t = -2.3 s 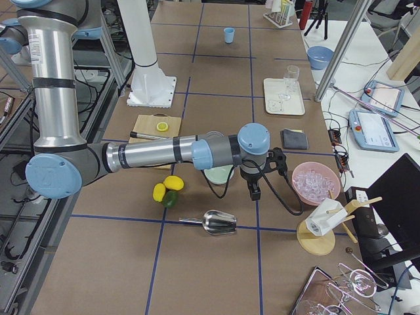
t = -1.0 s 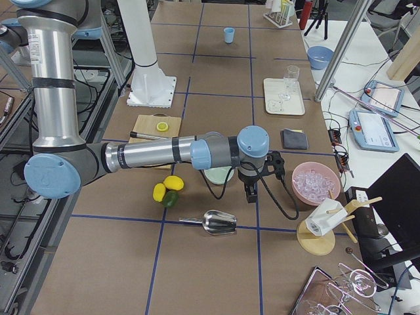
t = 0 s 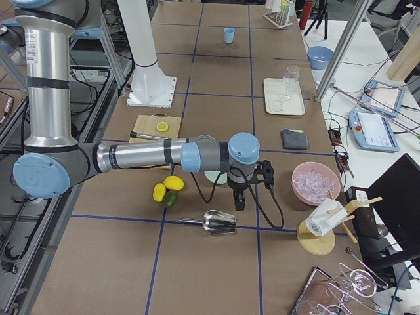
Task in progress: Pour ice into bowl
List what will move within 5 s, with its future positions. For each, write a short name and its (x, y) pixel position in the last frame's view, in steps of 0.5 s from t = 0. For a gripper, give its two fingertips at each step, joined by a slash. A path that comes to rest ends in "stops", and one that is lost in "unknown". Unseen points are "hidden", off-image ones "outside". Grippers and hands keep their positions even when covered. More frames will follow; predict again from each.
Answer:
pale green bowl: (219, 173) (219, 173) (219, 173) (219, 173) (219, 173) (219, 173) (220, 148) (221, 114) (223, 97) (226, 83) (228, 74)
robot's right gripper: (236, 183)/(238, 205) (232, 182)/(235, 205) (224, 173)/(227, 194) (219, 171)/(219, 189) (216, 173)/(215, 190) (216, 180)/(215, 189) (217, 168)/(217, 169) (219, 125)/(219, 125) (217, 86)/(216, 86) (220, 78)/(220, 79) (222, 82)/(222, 82)

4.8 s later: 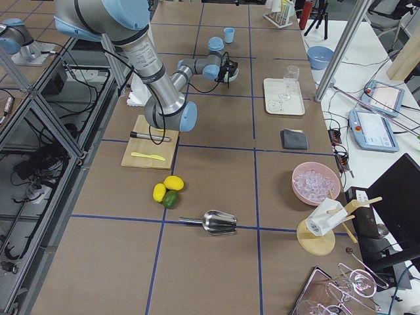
robot's left gripper: outside/(237, 4) (244, 1)/(238, 5) (244, 5)/(238, 9) (236, 13)/(232, 19) (225, 16)/(220, 22) (221, 21)/(216, 27) (222, 25)/(218, 31) (227, 25)/(223, 30) (228, 26)/(224, 32) (229, 25)/(227, 32) (230, 28)/(227, 35)
robot's right gripper: (223, 81)/(222, 82) (224, 76)/(220, 82) (231, 70)/(223, 83) (241, 99)/(233, 114) (244, 107)/(236, 123) stops

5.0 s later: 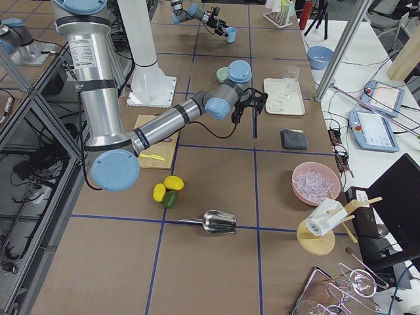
light blue cup: (231, 35) (231, 35) (231, 35) (232, 34) (234, 34) (236, 35) (235, 41) (234, 48) (232, 55) stops
robot's left gripper: (229, 28)/(227, 35) (231, 31)/(230, 38) (232, 33)/(230, 40) (234, 31)/(233, 37) (236, 30)/(235, 36) (239, 32)/(236, 38) (240, 42)/(235, 49) (239, 47)/(232, 54) (237, 52)/(231, 61) (238, 53)/(233, 60) (239, 53)/(235, 57)
robot's right gripper: (246, 105)/(238, 121) (246, 104)/(238, 120) (246, 104)/(238, 120) (246, 104)/(238, 121) (246, 104)/(239, 121) (248, 104)/(240, 120) (249, 105)/(241, 121) (249, 108)/(241, 124) (248, 109)/(240, 125) (248, 111)/(239, 128) (249, 113)/(241, 129)

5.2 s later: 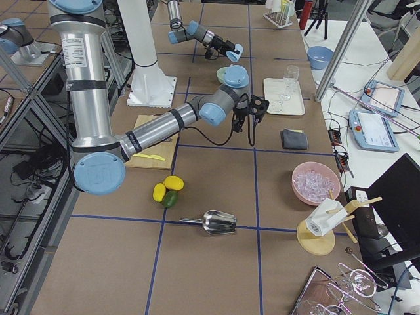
light blue cup: (235, 53) (234, 52) (232, 53) (231, 53) (230, 51) (231, 44) (231, 40) (230, 36) stops
robot's left gripper: (239, 52)/(235, 56) (238, 52)/(235, 55) (238, 49)/(234, 54) (236, 49)/(231, 57) (234, 50)/(229, 58) (234, 40)/(231, 47) (233, 33)/(232, 38) stops
robot's right gripper: (249, 114)/(240, 130) (249, 116)/(240, 132) (248, 114)/(239, 130) (243, 110)/(236, 126) (242, 109)/(235, 125) stops

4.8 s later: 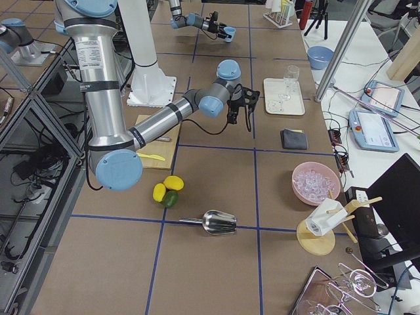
robot's left gripper: (231, 30)/(231, 36) (230, 31)/(229, 38) (224, 30)/(222, 37) (217, 30)/(212, 37) (214, 23)/(207, 29) (222, 14)/(215, 21) (237, 6)/(231, 13) (249, 2)/(245, 8) stops
robot's right gripper: (242, 107)/(235, 122) (242, 107)/(235, 122) (241, 106)/(235, 122) (241, 106)/(235, 122) (238, 104)/(231, 119) (233, 96)/(227, 111) (224, 83)/(218, 97) (226, 75)/(219, 86) (228, 76)/(221, 86) (228, 77)/(222, 87) (226, 81)/(224, 83)

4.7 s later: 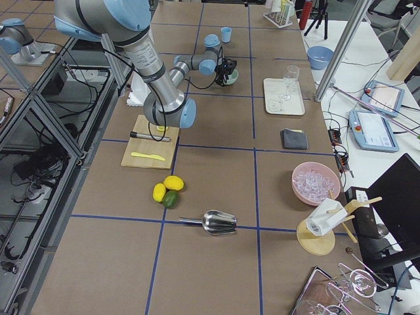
pale green bowl: (228, 75) (231, 70) (233, 92) (235, 118) (228, 139) (222, 159) (221, 162) (220, 164) hidden hidden hidden
robot's left gripper: outside/(246, 5) outside/(245, 5) outside/(245, 5) outside/(245, 6) (247, 0)/(244, 6) (247, 0)/(244, 6) (247, 0)/(244, 6) (247, 0)/(244, 6) (247, 1)/(244, 6) (245, 2)/(242, 8) (238, 2)/(235, 7)
robot's right gripper: (227, 79)/(223, 86) (226, 79)/(226, 79) (230, 88)/(229, 89) (230, 128)/(230, 128) (225, 162)/(225, 162) (221, 168)/(221, 169) (220, 171)/(220, 171) (221, 170)/(220, 176) (228, 165)/(224, 182) (229, 183)/(227, 204) (230, 188)/(232, 211)

